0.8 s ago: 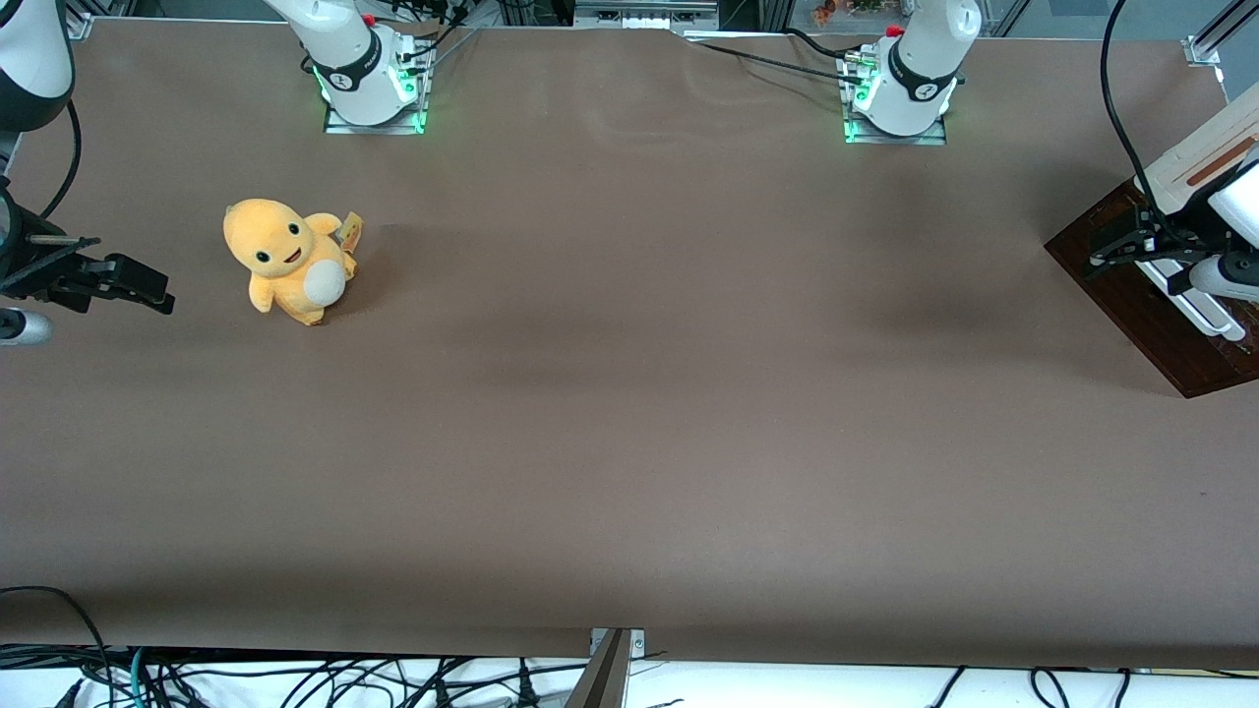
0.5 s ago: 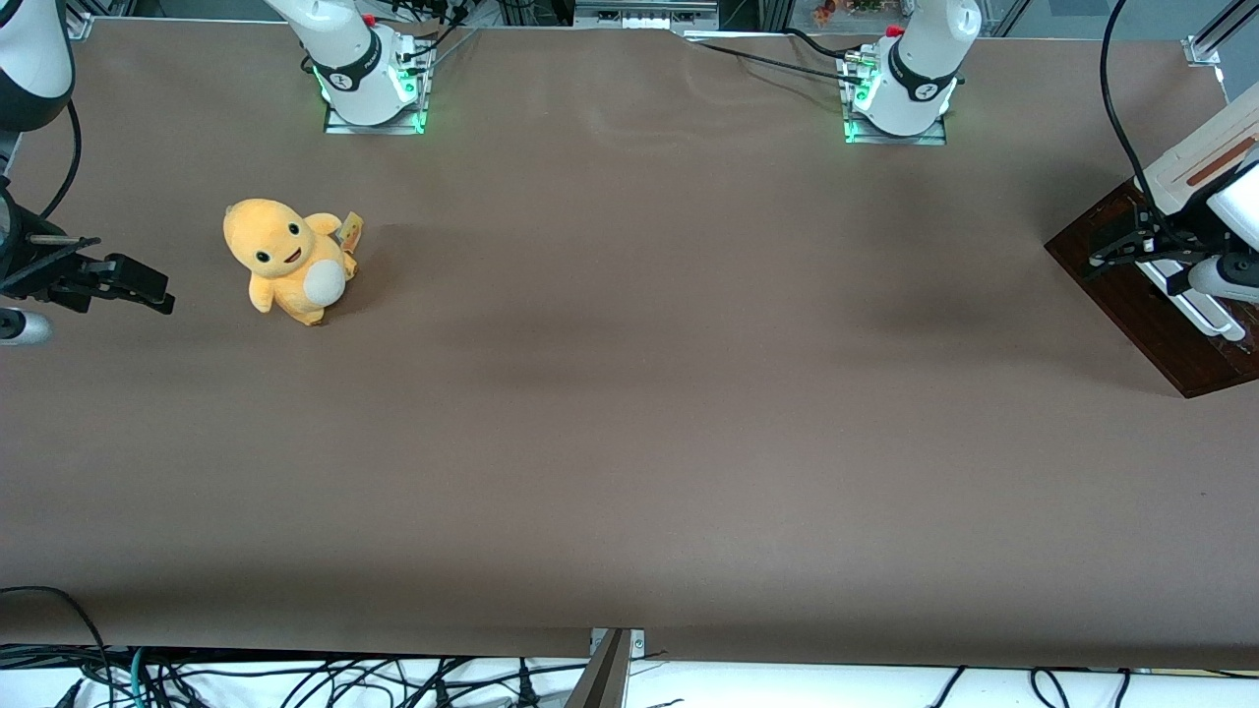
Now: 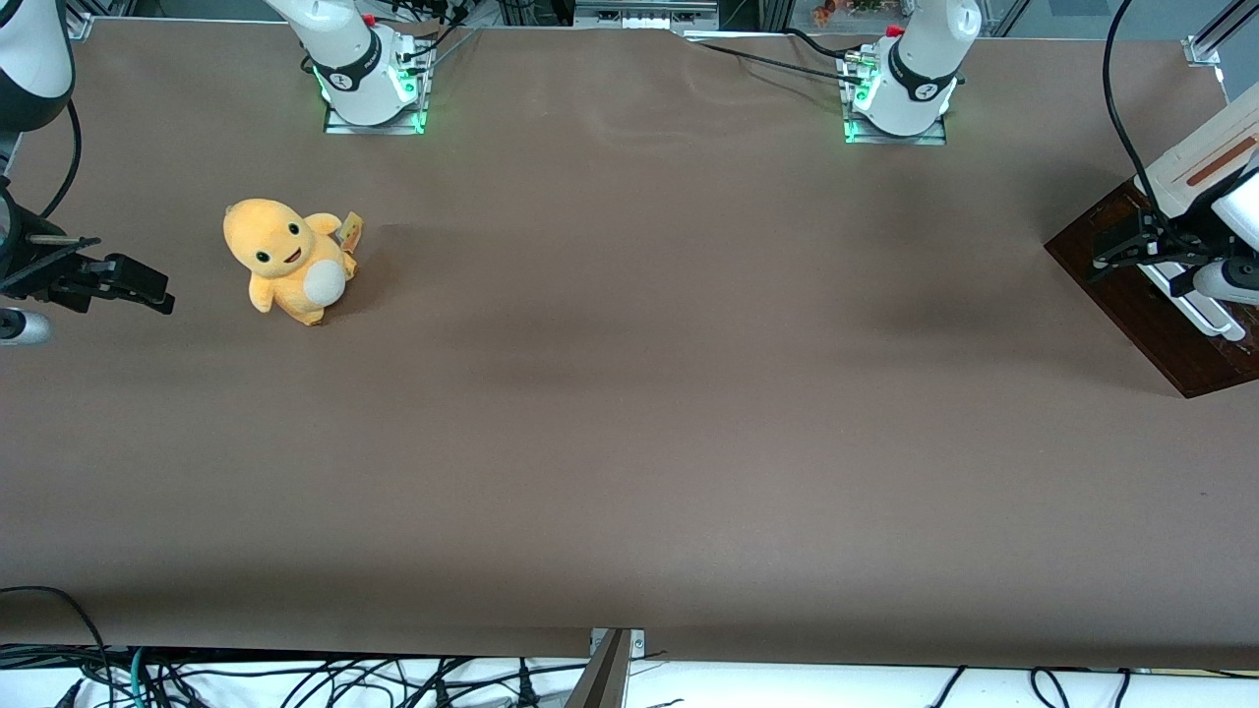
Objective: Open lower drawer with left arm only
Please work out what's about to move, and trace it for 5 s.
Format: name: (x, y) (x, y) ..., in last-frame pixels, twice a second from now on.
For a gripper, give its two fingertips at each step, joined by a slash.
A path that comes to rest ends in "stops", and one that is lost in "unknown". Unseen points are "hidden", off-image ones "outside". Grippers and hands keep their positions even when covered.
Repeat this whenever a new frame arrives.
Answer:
gripper: (1087, 275)/(1167, 287) (1088, 275)/(1168, 287) (1087, 275)/(1166, 287) (1078, 275)/(1157, 288) (1047, 282)/(1120, 285) (1063, 297)/(1136, 295) (1105, 297)/(1178, 290) (1140, 288)/(1212, 274) (1133, 293)/(1197, 279) (1144, 287)/(1195, 275) (1165, 280)/(1183, 276)

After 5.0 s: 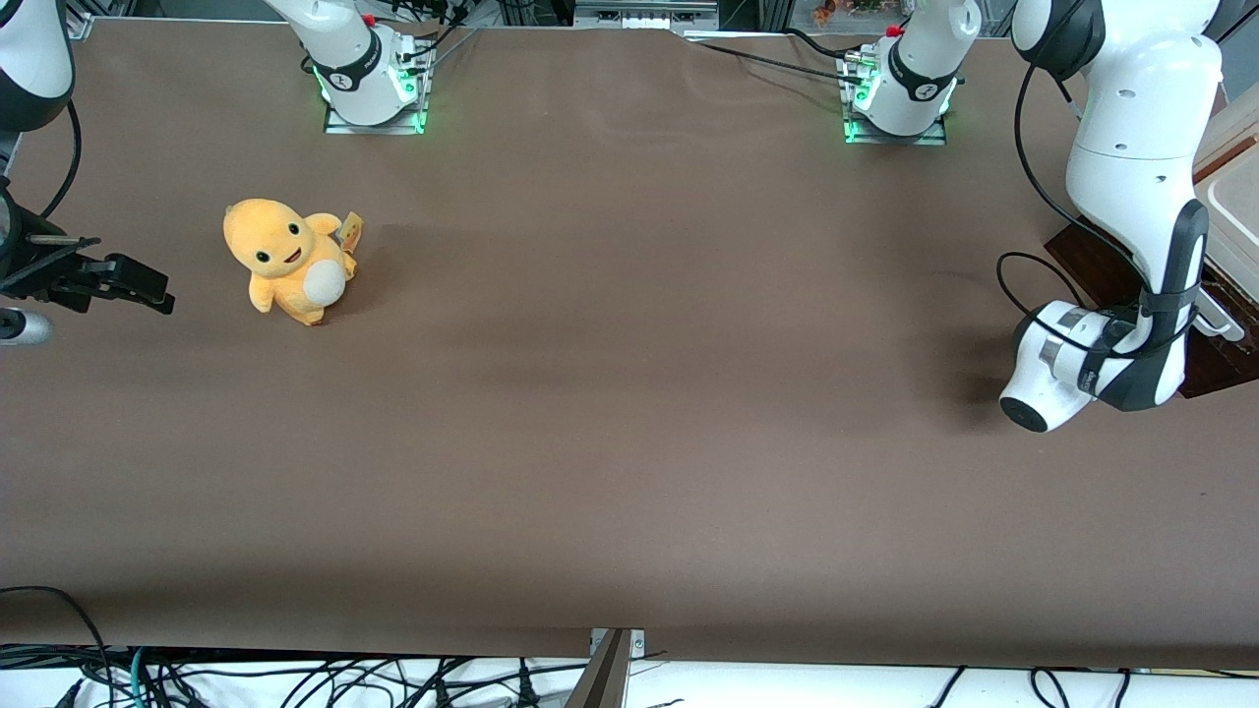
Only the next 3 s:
lower wooden drawer with white handle: (1204, 287) (1198, 289) (1180, 293) (1163, 295) (1157, 295) stops
gripper: (1165, 280)/(1183, 276) (1158, 287)/(1172, 283) (1121, 307)/(1135, 304) (1082, 311)/(1101, 308) (1037, 330)/(1092, 318) (1011, 341)/(1077, 318) (1068, 349)/(1134, 330)

